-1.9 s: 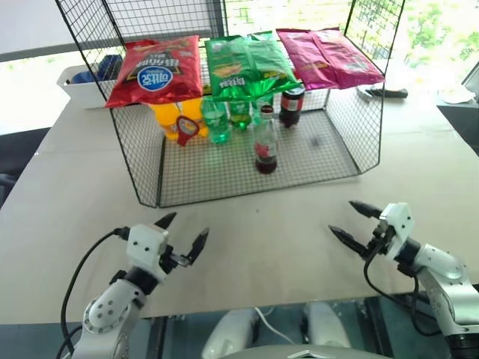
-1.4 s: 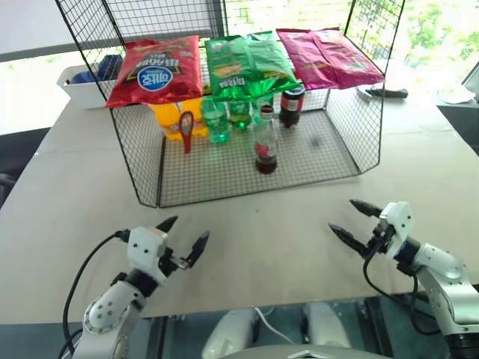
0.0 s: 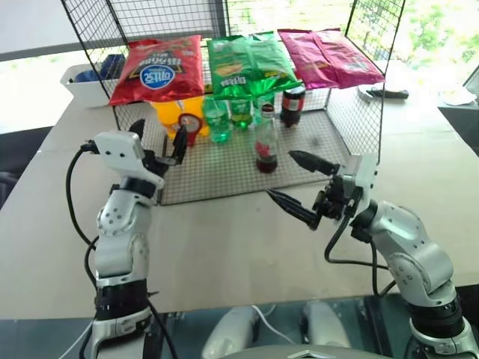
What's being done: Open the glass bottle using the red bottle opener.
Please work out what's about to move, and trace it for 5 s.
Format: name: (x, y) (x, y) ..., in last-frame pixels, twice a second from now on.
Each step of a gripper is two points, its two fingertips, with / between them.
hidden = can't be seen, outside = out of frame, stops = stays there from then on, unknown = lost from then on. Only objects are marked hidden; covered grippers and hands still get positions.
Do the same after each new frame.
red bottle opener: (190, 128) (187, 127) (184, 126) (185, 126) (175, 132) (195, 137) (227, 147) (258, 168) (284, 157) (309, 137) (329, 117)
left gripper: (144, 119)/(184, 124) (154, 121)/(188, 123) (164, 122)/(193, 122) (182, 122)/(192, 120) (177, 126)/(183, 125) (199, 130)/(204, 129) (232, 140)/(237, 139) (263, 161)/(269, 162) (265, 166)/(275, 170) (260, 165)/(276, 175) (245, 152)/(272, 166)
right gripper: (288, 153)/(266, 190) (288, 154)/(265, 191) (288, 155)/(265, 193) (287, 156)/(265, 193) (287, 156)/(264, 194) (289, 156)/(265, 192) (279, 176)/(260, 201) (263, 194)/(250, 211) (281, 178)/(270, 190) (308, 156)/(298, 162) (329, 134)/(319, 136)

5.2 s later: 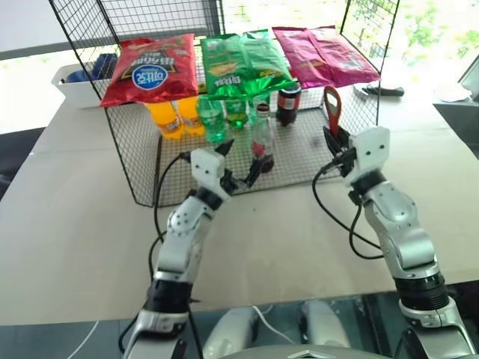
red bottle opener: (332, 109) (327, 113) (323, 114) (324, 113) (327, 110) (328, 110) (329, 109) (327, 110) (321, 114) (309, 127) (272, 165)
glass cola bottle: (261, 141) (261, 141) (261, 141) (255, 147) (256, 162) (258, 177) (260, 191) stops
red bottle cap: (262, 107) (261, 108) (260, 108) (254, 114) (253, 129) (256, 146) (260, 163) stops
left gripper: (234, 139)/(267, 155) (245, 126)/(275, 143) (252, 123)/(284, 136) (245, 127)/(276, 141) (248, 138)/(279, 156) (255, 145)/(285, 168) (263, 153)/(290, 180) (258, 162)/(289, 187) (260, 156)/(287, 178) (257, 160)/(283, 172) (256, 162)/(282, 174)
right gripper: (334, 126)/(323, 127) (329, 127)/(319, 129) (326, 128)/(316, 129) (326, 126)/(316, 128) (329, 124)/(319, 126) (330, 124)/(319, 125) (330, 123)/(320, 125) (328, 125)/(317, 125) (324, 127)/(313, 129) (314, 137)/(305, 141) (282, 159)/(281, 170)

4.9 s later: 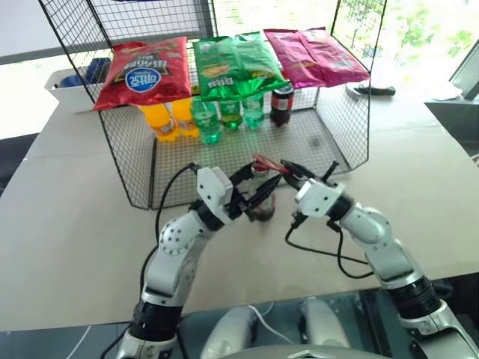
red bottle opener: (272, 165) (272, 165) (271, 161) (273, 156) (285, 142) (298, 127) (293, 130) (285, 143) (284, 138) (288, 120) (291, 116)
glass cola bottle: (261, 192) (262, 191) (266, 188) (268, 184) (271, 181) stops
red bottle cap: (260, 165) (263, 164) (262, 163) (263, 161) (269, 154) (276, 148) (276, 147) (274, 148) (274, 148) hidden hidden
left gripper: (256, 162)/(281, 174) (257, 162)/(283, 174) (254, 162)/(283, 171) (254, 159)/(284, 167) (262, 153)/(289, 162) (269, 146)/(293, 157) (269, 146)/(292, 157) (267, 147)/(290, 157) (268, 147)/(291, 157) (269, 147)/(291, 157) (267, 149)/(291, 163)
right gripper: (281, 160)/(281, 171) (282, 154)/(282, 165) (282, 143)/(281, 152) (283, 134)/(282, 140) (297, 122)/(296, 129) (312, 109)/(309, 117) (307, 114)/(306, 123) (296, 131)/(296, 142) (295, 123)/(295, 133) (303, 98)/(300, 106) (306, 97)/(302, 106)

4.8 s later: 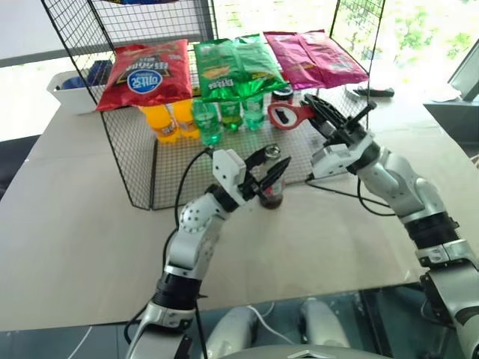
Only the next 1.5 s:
red bottle opener: (290, 115) (292, 116) (309, 144) (318, 179)
left gripper: (268, 147)/(290, 157) (265, 153)/(292, 173) (255, 171)/(283, 195) (213, 174)/(243, 194)
right gripper: (305, 94)/(301, 102) (307, 102)/(303, 112) (317, 152)/(307, 156) (329, 191)/(310, 201)

